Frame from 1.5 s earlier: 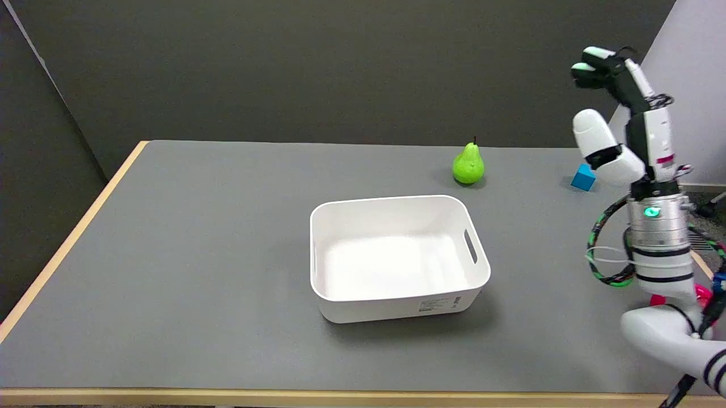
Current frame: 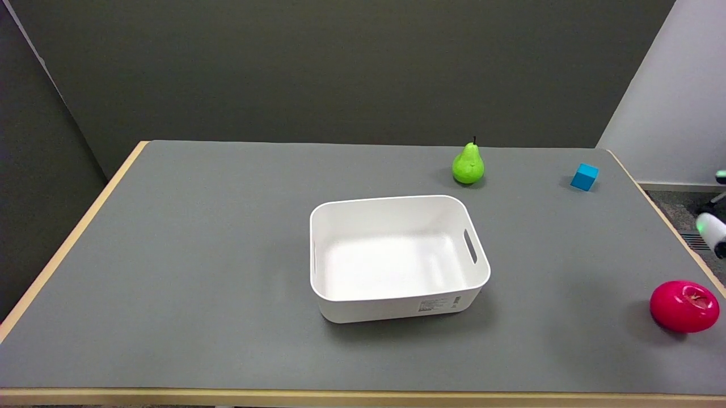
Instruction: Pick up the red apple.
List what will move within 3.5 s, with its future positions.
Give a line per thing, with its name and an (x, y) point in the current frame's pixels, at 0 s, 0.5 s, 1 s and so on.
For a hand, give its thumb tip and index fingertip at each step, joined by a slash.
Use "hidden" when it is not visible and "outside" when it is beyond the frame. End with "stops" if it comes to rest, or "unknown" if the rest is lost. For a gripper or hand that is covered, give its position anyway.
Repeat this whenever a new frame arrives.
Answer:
red apple: (684, 307) (684, 307) (684, 307) (682, 307) (683, 305) (682, 288) (679, 262) (676, 241)
five-fingered robot hand: (703, 220)/(718, 177) (700, 251)/(716, 210) (698, 282)/(715, 244) (681, 290)/(698, 258) (665, 298)/(681, 267) (654, 287)/(673, 254) (645, 262)/(669, 231) (638, 243)/(666, 212)

